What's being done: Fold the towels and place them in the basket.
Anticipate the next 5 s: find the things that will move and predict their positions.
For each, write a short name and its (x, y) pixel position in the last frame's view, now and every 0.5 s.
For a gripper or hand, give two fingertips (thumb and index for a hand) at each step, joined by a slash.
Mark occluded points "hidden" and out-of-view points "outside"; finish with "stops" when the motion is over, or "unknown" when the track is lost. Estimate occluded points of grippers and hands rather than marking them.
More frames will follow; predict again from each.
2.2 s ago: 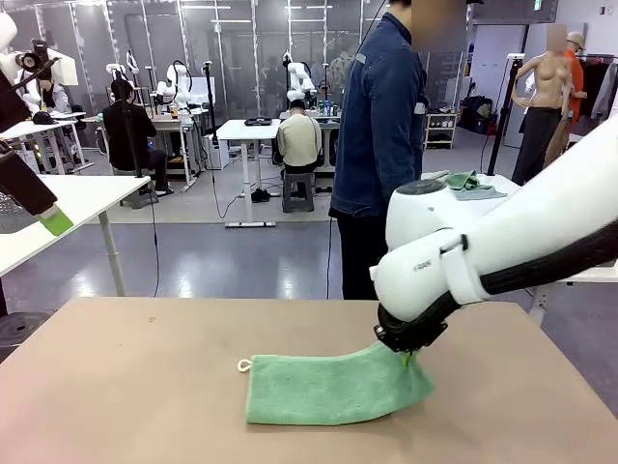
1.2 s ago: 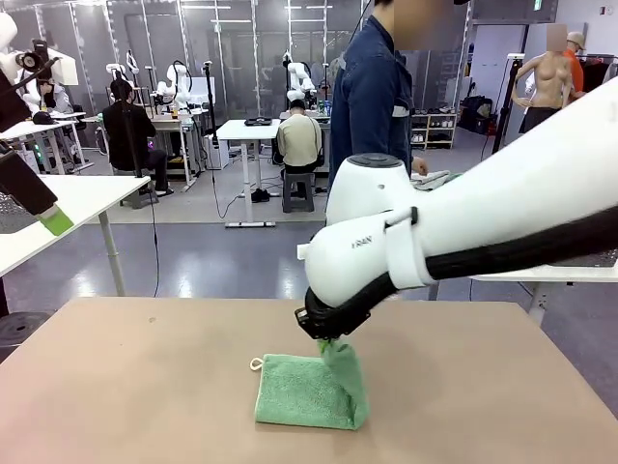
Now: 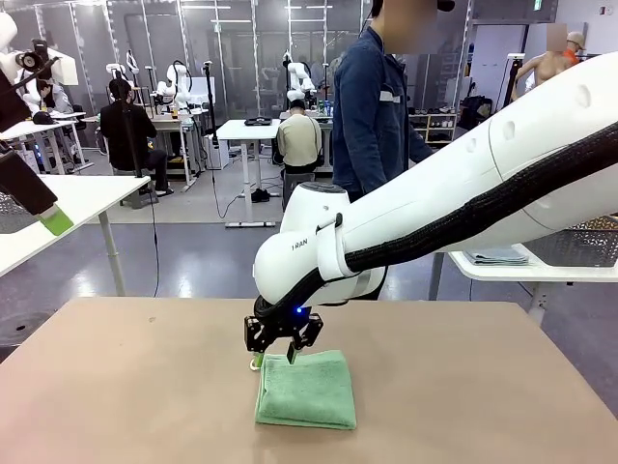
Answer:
light green towel with loop: (305, 391) (305, 391) (305, 391) (305, 391) (305, 391) (305, 391) (305, 391) (305, 391) (305, 391) (299, 391) (290, 391)
darker green towel: hidden hidden (463, 131) (456, 125) (442, 155) (437, 168) (442, 176) (464, 171) (488, 156) hidden (441, 206)
hand on the left: outside outside outside outside (447, 146)/(450, 154) (450, 155)/(452, 165) (471, 166)/(471, 177) (496, 144)/(500, 154) (475, 162)/(480, 173) (452, 191)/(456, 202) (458, 188)/(461, 198)
hand on the right: outside outside (458, 109)/(466, 105) (442, 103)/(451, 99) (432, 134)/(440, 133) (439, 142)/(447, 142) (444, 141)/(452, 140) (459, 131)/(468, 130) (443, 150)/(450, 150) outside outside
robot's right gripper: (294, 358)/(252, 360) (299, 356)/(255, 357) (298, 356)/(254, 358) (298, 356)/(254, 358) (309, 350)/(264, 350) (366, 360)/(324, 347) (371, 383)/(338, 364) (357, 397)/(326, 376) (341, 395)/(321, 381) (334, 396)/(318, 384) (322, 393)/(320, 391)

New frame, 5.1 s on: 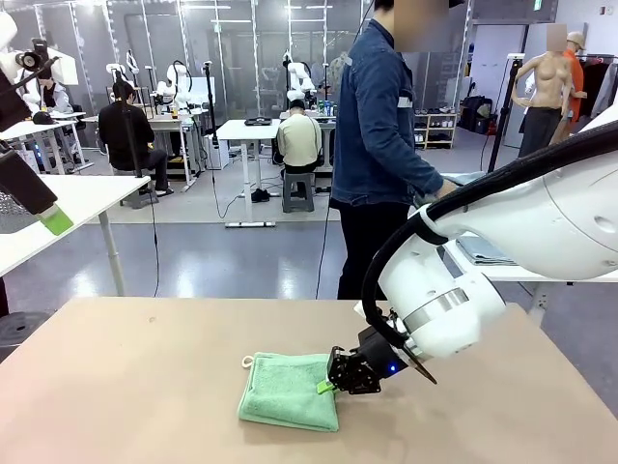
light green towel with loop: (289, 392) (287, 392) (345, 388) (421, 383) (482, 386) (502, 389) stops
darker green towel: (441, 206) (446, 205) (450, 205) (455, 206) (458, 207) (458, 205) (456, 197) (458, 194) (459, 205) stops
hand on the left: (460, 188)/(462, 197) (471, 183)/(475, 194) (483, 195)/(483, 206) (489, 208)/(484, 219) (452, 217)/(451, 226) (388, 242)/(398, 243) (382, 255)/(392, 257) (383, 262)/(393, 263) (374, 268)/(384, 271) (381, 256)/(382, 263) (454, 216)/(445, 227)
hand on the right: outside outside outside outside outside (434, 188)/(446, 195) (434, 177)/(454, 178) (447, 174)/(467, 174) (461, 198)/(478, 197) (459, 208)/(473, 209) (442, 201)/(455, 203)
robot's right gripper: (321, 394)/(319, 392) (321, 396)/(319, 394) (337, 390)/(335, 389) (446, 377)/(444, 376) (521, 377)/(519, 376) (550, 383)/(525, 375) (551, 382)/(518, 372) (556, 382)/(514, 368) (556, 383)/(514, 369) (557, 384)/(515, 370) outside/(582, 348)

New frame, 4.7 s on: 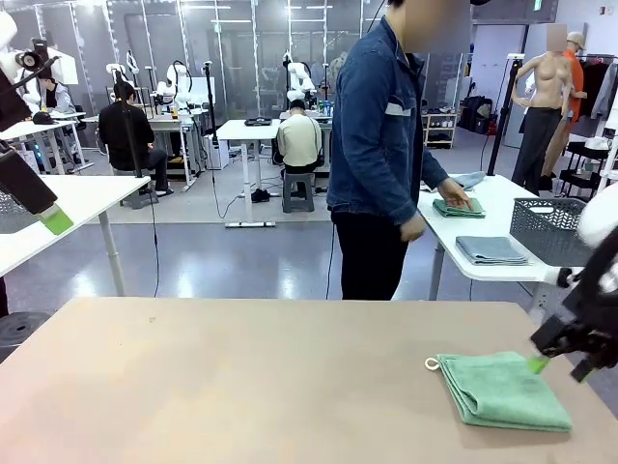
darker green towel: (459, 207) (459, 207) (447, 206) (450, 207) (471, 216) (484, 232) (490, 243) stops
white towel: hidden hidden hidden hidden (427, 181) hidden hidden (427, 181) (424, 181) (399, 189) (345, 208)
hand on the left: (422, 230)/(408, 241) (475, 207)/(470, 218) (460, 208)/(454, 218) (464, 203)/(457, 213) (493, 211)/(482, 222) (512, 235)/(499, 243) (502, 253)/(492, 260) (427, 259)/(425, 267) (388, 259)/(394, 265) (380, 248)/(385, 253) (338, 226)/(337, 239)
hand on the right: (454, 206)/(472, 209) (435, 197)/(444, 199) outside outside outside outside outside outside outside (402, 185)/(407, 184) (354, 186)/(356, 188)
robot's right gripper: (568, 382)/(527, 371) outside/(614, 333) outside outside stops

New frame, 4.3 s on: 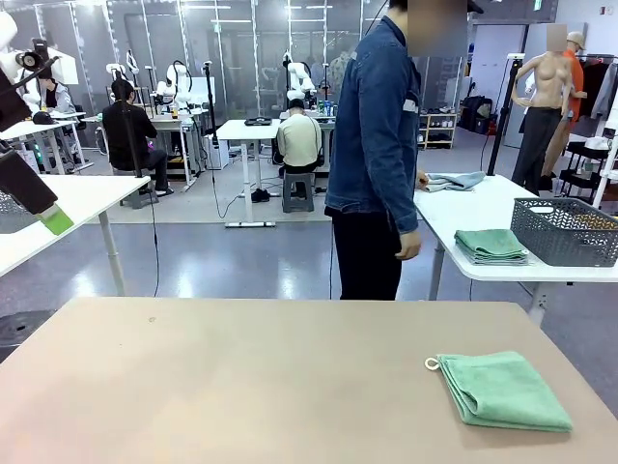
white towel: (421, 181) (367, 200) (312, 220) (258, 240) (286, 252) (281, 279) (267, 397) (273, 389) stops
hand on the left: (397, 256)/(405, 259) (355, 235)/(356, 245) (313, 213)/(308, 230) (270, 191)/(260, 216) (243, 215)/(243, 228) (211, 204)/(206, 217) (219, 320)/(216, 335) (220, 310)/(219, 326) (243, 303)/(239, 317) (265, 295)/(260, 307) (334, 281)/(336, 288)
hand on the right: (421, 185)/(428, 182) (373, 186)/(377, 186) (326, 187)/(325, 191) (278, 188)/(274, 195) (309, 202)/(306, 215) (356, 205)/(354, 222) (338, 338)/(343, 354) (344, 330)/(355, 334) (356, 291)/(364, 298) (367, 251)/(372, 262) (399, 214)/(405, 218)
robot's left gripper: (62, 227)/(33, 200) (62, 227)/(33, 200) (62, 227)/(33, 200) (62, 227)/(33, 200) (62, 227)/(33, 200) (62, 227)/(33, 200) (62, 227)/(33, 200) (62, 227)/(33, 200) (62, 227)/(33, 200) (62, 228)/(35, 199) (85, 261)/(92, 211)
robot's right gripper: outside outside outside outside outside outside outside outside outside outside (579, 249)/(584, 307)

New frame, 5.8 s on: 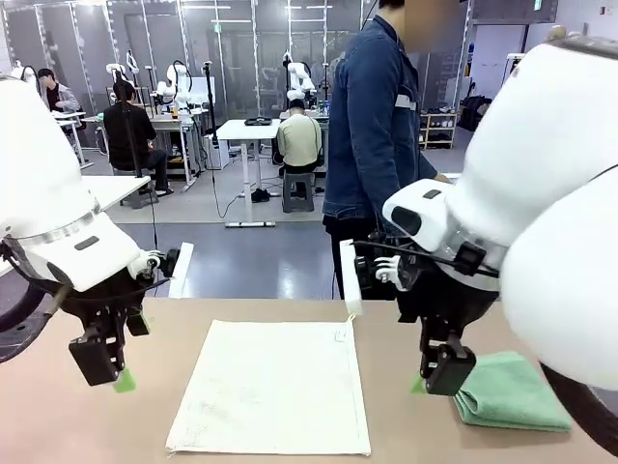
blue-gray towel: hidden (444, 177) hidden (443, 187) (438, 183) (436, 186) (439, 203) (449, 205) (460, 208) stops
hand on the left: outside outside outside (469, 148)/(477, 152) (474, 134)/(480, 138) (478, 145)/(482, 148) (470, 188)/(468, 196) (464, 198)/(460, 207) (458, 208)/(453, 218) (457, 210)/(451, 220) (464, 198)/(458, 211)
hand on the right: (444, 183)/(453, 184) (446, 169)/(455, 168) outside (449, 149)/(458, 148) (454, 135)/(463, 132) outside outside outside outside outside outside
robot's left gripper: (126, 384)/(143, 332) (125, 386)/(141, 334) (139, 426)/(158, 375) (148, 456)/(167, 407) (168, 460)/(183, 412) outside/(186, 418) outside/(182, 423) outside/(181, 428) (178, 454)/(178, 452) (180, 453)/(181, 447) (181, 451)/(182, 448)
robot's right gripper: (408, 323)/(419, 388) (404, 326)/(415, 391) (386, 345)/(397, 407) (364, 376)/(371, 434) (355, 395)/(358, 449) (356, 407)/(359, 459) (358, 418)/outside (360, 424)/outside (361, 451)/(361, 454) (361, 439)/(361, 445) (362, 439)/(362, 443)

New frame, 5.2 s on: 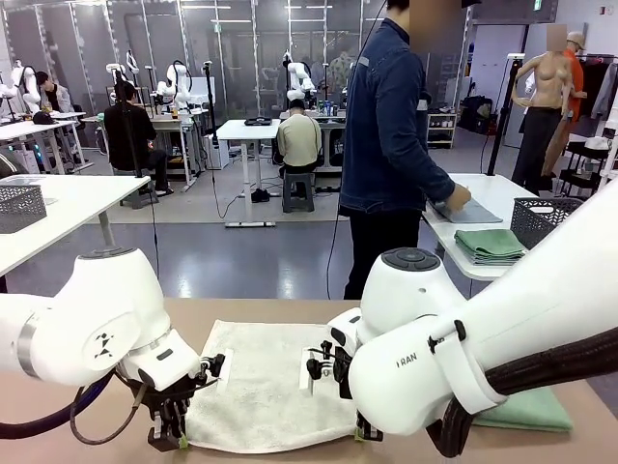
white towel: (274, 387) (277, 390) (279, 393) (280, 396) (280, 398) (280, 398) (281, 398) (283, 397) (285, 393) (288, 389) (291, 384)
blue-gray towel: (463, 209) hidden hidden hidden (465, 209) hidden (452, 189) (458, 200) hidden hidden hidden
hand on the right: outside outside outside outside outside (435, 174)/(443, 176) (441, 168)/(455, 166) (450, 185)/(465, 185) outside outside outside
robot's left gripper: (182, 447)/(183, 444) (176, 439)/(177, 436) (173, 433)/(174, 430) (181, 458)/(191, 432) outside/(200, 436) outside/(202, 445) (200, 462)/(200, 462) (202, 462)/(203, 458) (198, 439)/(199, 434) (185, 404)/(187, 399) (220, 350)/(221, 346)
robot's right gripper: (360, 436)/(361, 440) (351, 422)/(351, 425) (367, 399)/(367, 402) (369, 410)/(368, 414) (368, 415)/(368, 418) (369, 415)/(369, 419) (369, 414)/(369, 418) (369, 415)/(369, 418) (369, 413)/(369, 416) (374, 386)/(374, 390) (376, 373)/(376, 376)

